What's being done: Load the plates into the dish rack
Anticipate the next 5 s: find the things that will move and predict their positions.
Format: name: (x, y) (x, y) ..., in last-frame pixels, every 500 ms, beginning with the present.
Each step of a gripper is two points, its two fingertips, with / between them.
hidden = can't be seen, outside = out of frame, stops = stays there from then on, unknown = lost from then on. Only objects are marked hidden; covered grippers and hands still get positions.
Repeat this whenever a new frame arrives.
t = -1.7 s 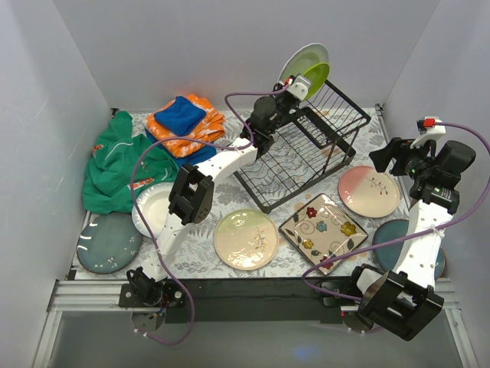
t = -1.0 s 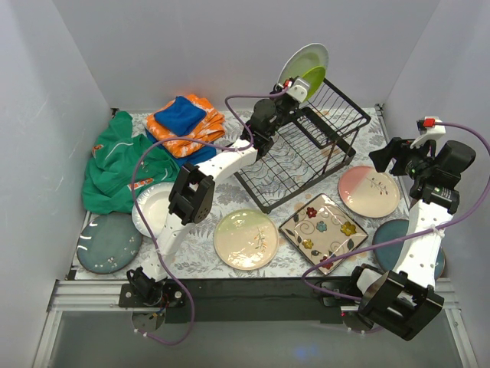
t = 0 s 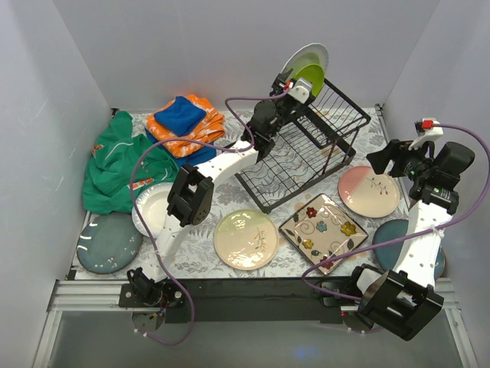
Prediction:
robot's left gripper: (292, 70)/(311, 83) (290, 64)/(311, 78) (260, 77)/(288, 92) (227, 153)/(250, 158) (210, 202)/(230, 199) (203, 231)/(220, 219) (201, 240)/(217, 224) (200, 254)/(215, 239) (204, 260)/(219, 247) (206, 260)/(220, 247) (210, 258)/(217, 252)
robot's right gripper: (369, 154)/(389, 152) (367, 155)/(388, 151) (361, 166)/(380, 157) (331, 196)/(343, 178) (294, 242)/(290, 220) (270, 270)/(259, 254) (262, 270)/(257, 262) (254, 267)/(254, 267) (252, 270)/(252, 270) (256, 271)/(252, 264) (257, 270)/(252, 260)

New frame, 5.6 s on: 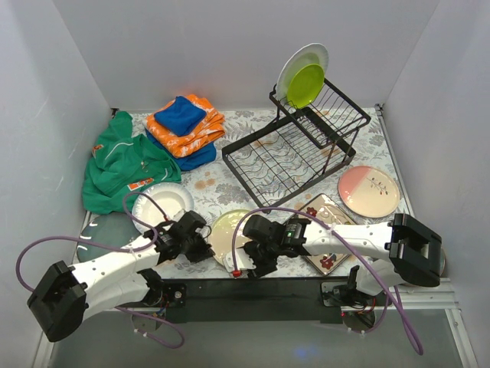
cream and green plate with sprig: (240, 240) (238, 240) (238, 239) (238, 238) (237, 237) (235, 235) (235, 233) (234, 231) (225, 228) (224, 220) (232, 207)
robot's left gripper: (211, 254)/(213, 253) (208, 255)/(210, 253) (210, 252)/(212, 250) (209, 253)/(211, 251) (207, 250)/(209, 249) (204, 258)/(215, 248) (212, 247)/(220, 239) (214, 238)/(217, 235) (207, 237)/(210, 234) (203, 231)/(207, 228) (208, 216)/(212, 216)
robot's right gripper: (257, 273)/(250, 260) (252, 283)/(240, 257) (238, 273)/(233, 246) (239, 268)/(239, 246) (239, 257)/(239, 255) (237, 255)/(237, 253) (236, 252)/(237, 250) (229, 264)/(231, 248) (224, 274)/(220, 249) (257, 250)/(247, 221) (283, 215)/(286, 185)

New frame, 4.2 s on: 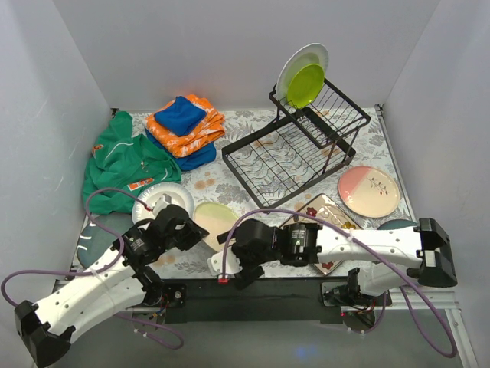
cream and green plate with sprig: (220, 228) (228, 214) (236, 200) (250, 182) (266, 158) (289, 127) (310, 96) (312, 78) (307, 63) (307, 65) (307, 69)
robot's left gripper: (204, 235)/(207, 231) (206, 223)/(210, 221) (210, 205)/(215, 205) (232, 176)/(237, 177) (243, 150)/(248, 152) (271, 116)/(276, 119) (301, 78)/(305, 81) (302, 59)/(306, 62) (295, 44)/(299, 47) (297, 52)/(301, 55) (298, 51)/(302, 55)
robot's right gripper: (238, 269)/(227, 240) (270, 228)/(267, 197) (294, 211)/(300, 182) (312, 218)/(323, 191) (314, 220)/(326, 195) (314, 220)/(327, 196) stops

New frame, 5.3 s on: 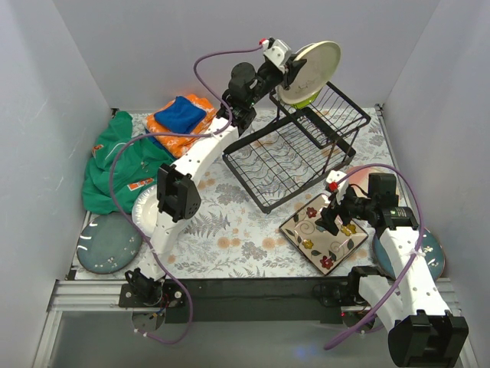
robot's left gripper: (302, 56)/(306, 59) (305, 63)/(309, 67) (306, 68)/(310, 71) (301, 58)/(311, 65) (295, 48)/(315, 63) (258, 51)/(285, 68) (219, 133)/(241, 141) (195, 192)/(217, 189) (165, 190)/(187, 181) (156, 190)/(178, 181) (154, 191)/(176, 182)
robot's right gripper: (315, 221)/(328, 199) (316, 222)/(328, 200) (316, 222)/(328, 200) (316, 222)/(328, 200) (318, 221)/(331, 199) (318, 221)/(331, 199) (322, 226)/(333, 202) (295, 247)/(293, 221) (231, 235)/(232, 214) (197, 217)/(212, 211) (188, 214)/(195, 214)

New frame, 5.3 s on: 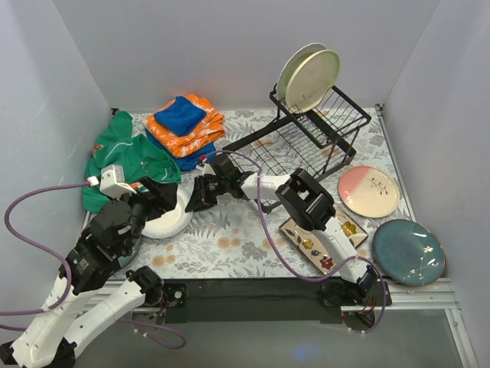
white deep plate with fluted rim: (162, 210) (169, 201) (176, 193) (186, 182) (206, 167) (229, 157) (245, 154) (251, 158) (252, 159) (252, 160) (248, 153)
robot's left gripper: (154, 191)/(176, 182) (154, 191)/(175, 182) (158, 191)/(176, 181) (161, 185)/(181, 174) (174, 164)/(200, 158) (188, 139)/(215, 136) (185, 139)/(199, 132) (209, 170)/(210, 163) (227, 173)/(229, 166) (228, 171)/(229, 170) (224, 168)/(225, 167)
robot's right gripper: (186, 210)/(189, 211) (185, 203)/(185, 203) (200, 183)/(200, 183) (210, 177)/(210, 177) (228, 163)/(228, 163) (257, 147)/(257, 147) (277, 144)/(277, 144) (278, 148)/(278, 148) (278, 151)/(278, 151) (279, 148)/(280, 149) (288, 146)/(294, 143)

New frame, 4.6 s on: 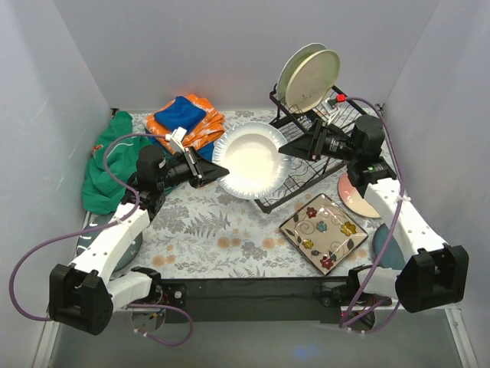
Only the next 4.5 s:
white deep plate with fluted rim: (252, 160) (246, 150) (268, 109) (307, 95) (316, 96) (314, 102) (320, 90) (318, 85) (324, 84) (321, 81)
robot's left gripper: (227, 172)/(228, 170) (221, 163)/(222, 162) (242, 120)/(243, 119) (279, 97)/(282, 97) (298, 77)/(300, 77) (303, 72)/(305, 72) (306, 60)/(309, 60) (305, 59)/(308, 59) (311, 58)/(314, 58) (311, 55)/(314, 56)
robot's right gripper: (279, 148)/(282, 149) (309, 134)/(319, 125) (360, 134)/(391, 126) (380, 159)/(409, 162) (372, 172)/(398, 174) (368, 170)/(394, 170) (362, 170)/(385, 169) (359, 171)/(382, 169) (357, 171)/(378, 168) (356, 169)/(376, 166)

